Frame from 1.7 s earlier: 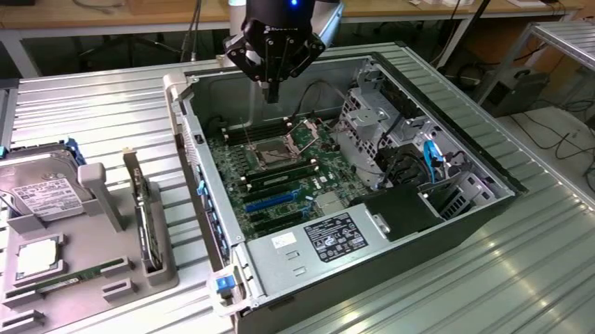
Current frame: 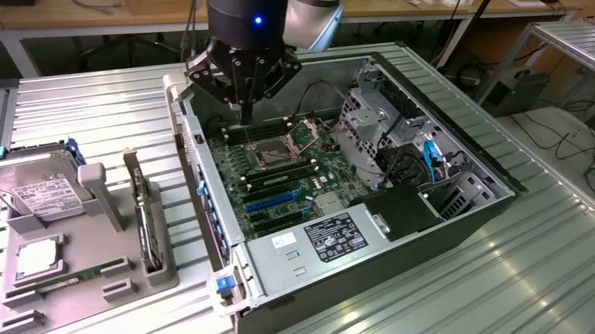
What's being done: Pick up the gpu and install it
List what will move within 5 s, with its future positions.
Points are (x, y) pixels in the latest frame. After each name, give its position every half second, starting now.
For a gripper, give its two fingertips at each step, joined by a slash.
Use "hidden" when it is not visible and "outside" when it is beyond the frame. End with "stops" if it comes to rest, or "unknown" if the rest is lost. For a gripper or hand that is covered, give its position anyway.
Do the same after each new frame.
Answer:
gripper: (244, 122)/(244, 122) (230, 128)/(229, 128) (209, 136)/(208, 136) (189, 143)/(188, 143) (165, 152)/(164, 152) (143, 161)/(142, 161) (122, 169)/(122, 169) (121, 170)/(120, 170) (121, 170)/(120, 170) (121, 170)/(121, 170) (121, 176)/(118, 176)

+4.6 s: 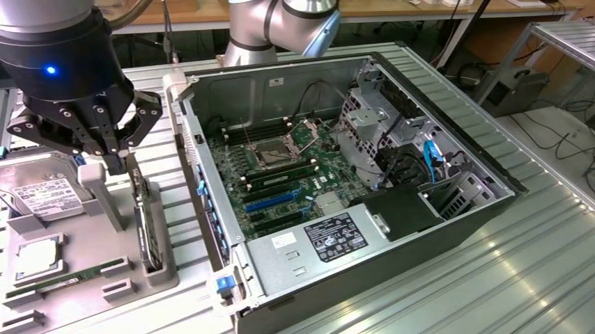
gripper: (121, 171)/(121, 171) (123, 177)/(116, 178) (134, 179)/(109, 184) (136, 186)/(112, 190) (140, 192)/(117, 197) (144, 196)/(120, 201) (146, 201)/(123, 206) (148, 207)/(126, 212) (150, 211)/(128, 216) (152, 214)/(130, 219) (153, 216)/(132, 221)

